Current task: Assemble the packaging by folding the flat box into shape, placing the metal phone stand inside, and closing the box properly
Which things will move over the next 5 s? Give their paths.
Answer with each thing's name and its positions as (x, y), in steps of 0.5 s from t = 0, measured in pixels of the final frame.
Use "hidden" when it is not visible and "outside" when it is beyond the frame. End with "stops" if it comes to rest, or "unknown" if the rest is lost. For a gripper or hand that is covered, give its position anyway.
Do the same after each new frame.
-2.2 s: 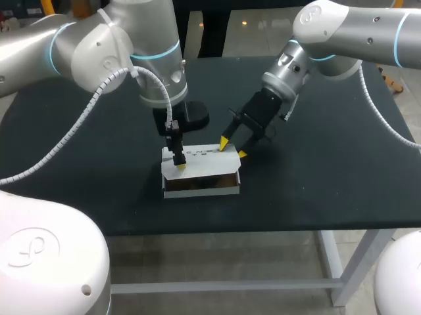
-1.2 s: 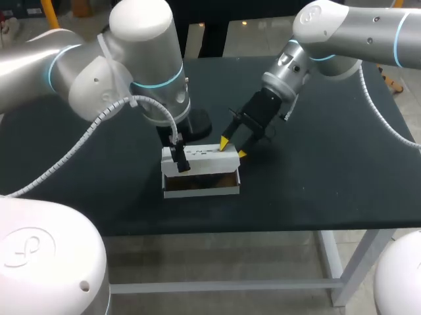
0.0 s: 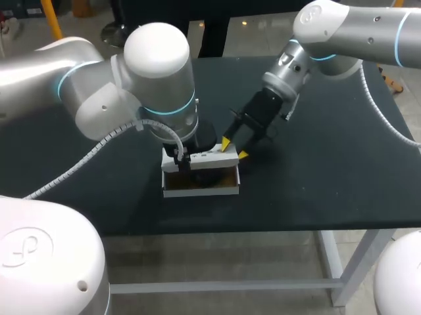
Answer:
robot's left gripper: (184, 162) (185, 167) (185, 172) (185, 174) (186, 175) (186, 175) (186, 175) (185, 175) (172, 170) (171, 174) (171, 178)
robot's right gripper: (233, 154) (236, 156) (239, 155) (239, 154) (231, 167) (236, 169) (235, 171) (235, 172) (234, 172) (234, 173) (234, 177)

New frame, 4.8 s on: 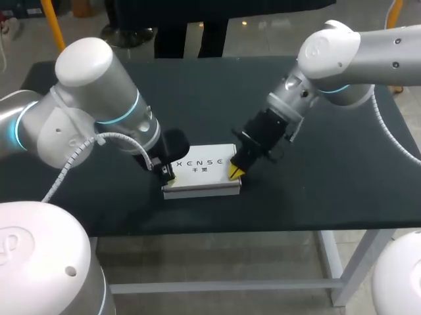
robot's left gripper: (171, 177) (171, 178) (172, 180) (173, 179) (185, 180) (191, 185) (194, 185) (204, 201) (203, 210) (207, 207) (207, 196)
robot's right gripper: (234, 175) (234, 177) (237, 173) (237, 177) (251, 148) (275, 136) (289, 137) (310, 133) (311, 134) (319, 138) (322, 139)

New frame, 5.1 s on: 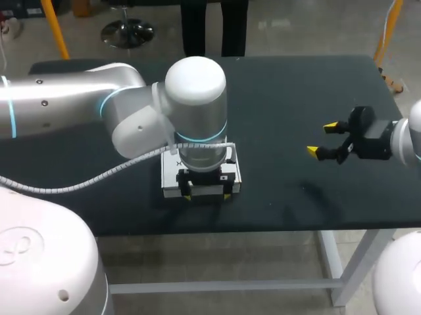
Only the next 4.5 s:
white cardboard box: (201, 170) (200, 159) (198, 142) (195, 125) (189, 107) (189, 92) (187, 83) (187, 79) stops
robot's left gripper: (207, 194) (206, 181) (205, 162) (200, 142) (194, 122) (193, 106) (191, 92) (189, 91) (180, 99) (168, 118)

